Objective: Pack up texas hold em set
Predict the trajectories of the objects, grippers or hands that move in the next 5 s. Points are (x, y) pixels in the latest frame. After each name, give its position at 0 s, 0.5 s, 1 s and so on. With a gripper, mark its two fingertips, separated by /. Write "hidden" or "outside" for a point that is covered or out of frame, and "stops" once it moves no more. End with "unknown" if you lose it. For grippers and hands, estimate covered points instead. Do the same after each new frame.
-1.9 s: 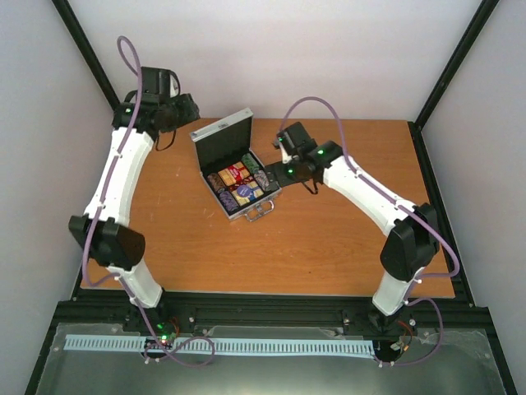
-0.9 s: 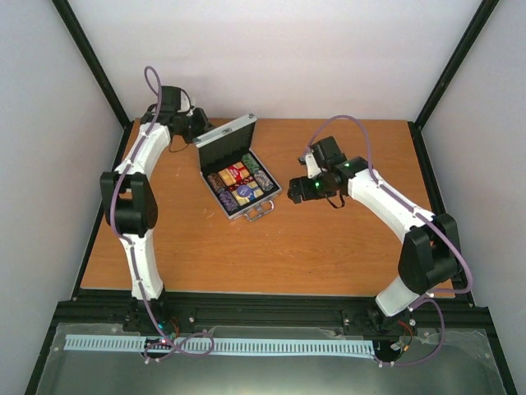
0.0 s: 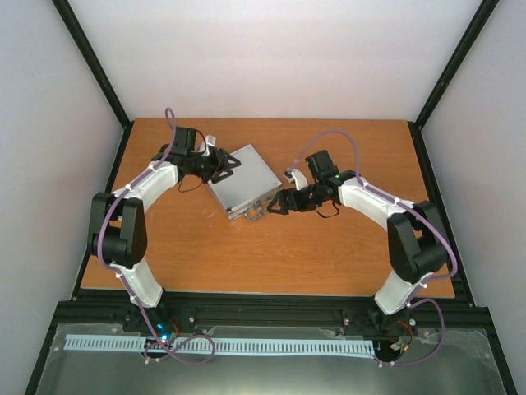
robot's left gripper: (233, 172)/(241, 163) (236, 178)/(251, 161) (237, 182)/(252, 165) stops
robot's right gripper: (269, 209)/(287, 207) (259, 208)/(276, 207) (249, 214)/(267, 211) (244, 213)/(262, 209) (244, 212)/(260, 210) (248, 206)/(260, 209) (247, 203)/(260, 209) (246, 195)/(255, 202) (250, 201)/(263, 205) (248, 208)/(263, 209) (242, 216)/(260, 210)

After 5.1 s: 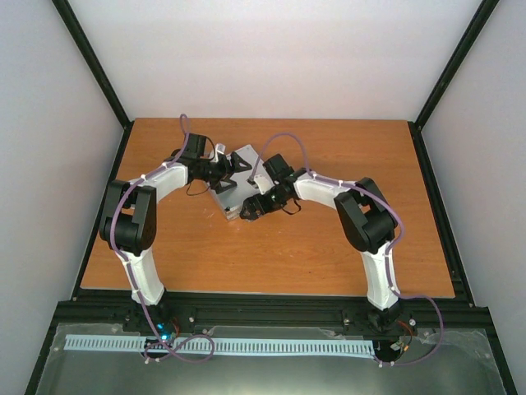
robot's right gripper: (242, 217)/(261, 209) (243, 213)/(256, 211) (245, 212)/(249, 215) (248, 202)/(256, 207) (250, 199)/(263, 201) (245, 216)/(260, 209) (243, 214)/(262, 204) (242, 214)/(259, 203) (248, 211)/(250, 209) (256, 210)/(253, 214) (259, 212)/(271, 212)

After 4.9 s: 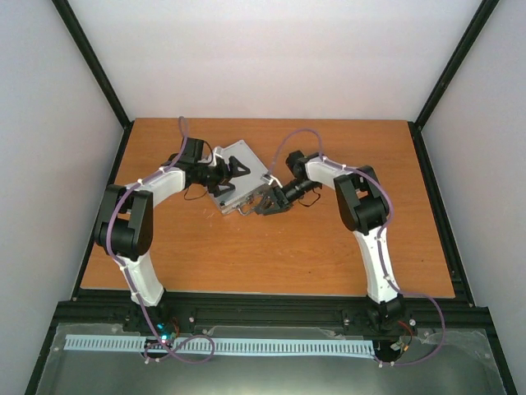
silver poker case: (239, 176) (238, 176) (238, 176) (238, 175) (235, 174) (230, 175) stops
robot's left gripper: (235, 187)/(251, 172) (233, 191)/(249, 175) (231, 191)/(247, 176) (230, 190)/(246, 175) (231, 188)/(247, 173) (234, 186)/(249, 171) (234, 186)/(249, 172) (234, 186)/(249, 172) (231, 182)/(246, 168) (229, 175)/(244, 161) (231, 183)/(246, 168)
robot's right gripper: (257, 212)/(263, 214) (258, 206)/(276, 196) (244, 215)/(262, 201) (239, 214)/(257, 201) (235, 213)/(250, 201) (238, 211)/(241, 206) (238, 211)/(241, 210) (237, 210)/(241, 209) (235, 204)/(242, 205) (231, 196)/(240, 199) (235, 205)/(245, 208)

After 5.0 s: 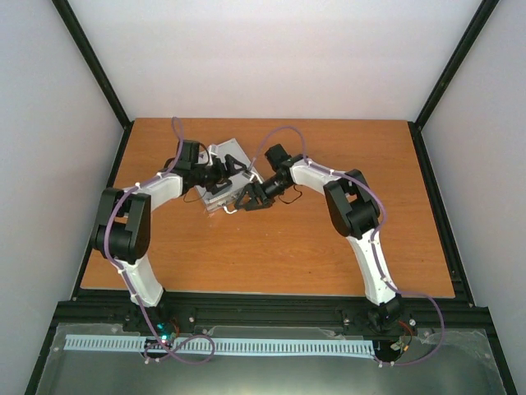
robot's right gripper: (235, 206)/(245, 208) (236, 206)/(248, 207) (236, 207)/(251, 205) (231, 208)/(245, 207) (225, 204)/(241, 204) (225, 203)/(243, 203) (225, 206)/(241, 205) (222, 204)/(236, 207) (226, 208)/(242, 210) (226, 210)/(242, 211) (223, 207)/(239, 211)

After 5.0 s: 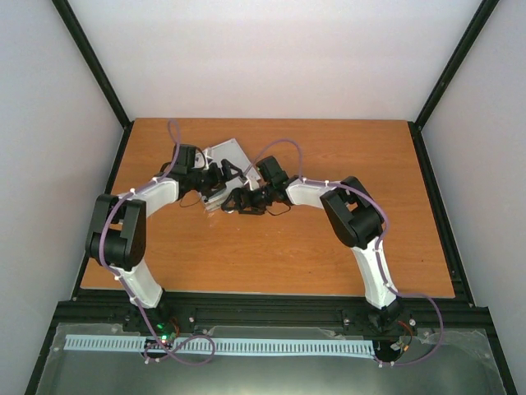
robot's left gripper: (225, 187)/(242, 174) (224, 185)/(240, 171) (224, 183)/(239, 169) (204, 186)/(219, 169) stops
robot's right gripper: (222, 207)/(238, 211) (220, 199)/(238, 204) (219, 195)/(236, 203) (230, 176)/(247, 177) (235, 206)/(251, 211) (224, 209)/(242, 215) (219, 203)/(237, 210) (219, 202)/(237, 209) (217, 182)/(235, 189) (219, 190)/(238, 193) (222, 204)/(241, 193)

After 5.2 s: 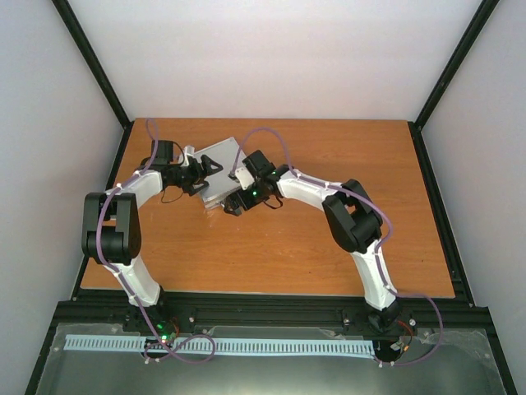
robot's left gripper: (207, 184)/(221, 168) (207, 184)/(221, 168) (207, 183)/(222, 168) (208, 183)/(222, 167) (208, 183)/(222, 167) (206, 183)/(221, 167) (206, 182)/(221, 167) (207, 182)/(221, 166) (203, 182)/(219, 165) (197, 145)/(213, 129) (189, 126)/(206, 110)
robot's right gripper: (225, 211)/(244, 200) (225, 212)/(243, 200) (223, 211)/(238, 200) (242, 198)/(244, 200) (233, 203)/(243, 200) (220, 209)/(238, 197) (227, 205)/(235, 198) (234, 211)/(231, 212) (246, 207)/(243, 209) (249, 219)/(260, 215) (265, 193)/(278, 189)

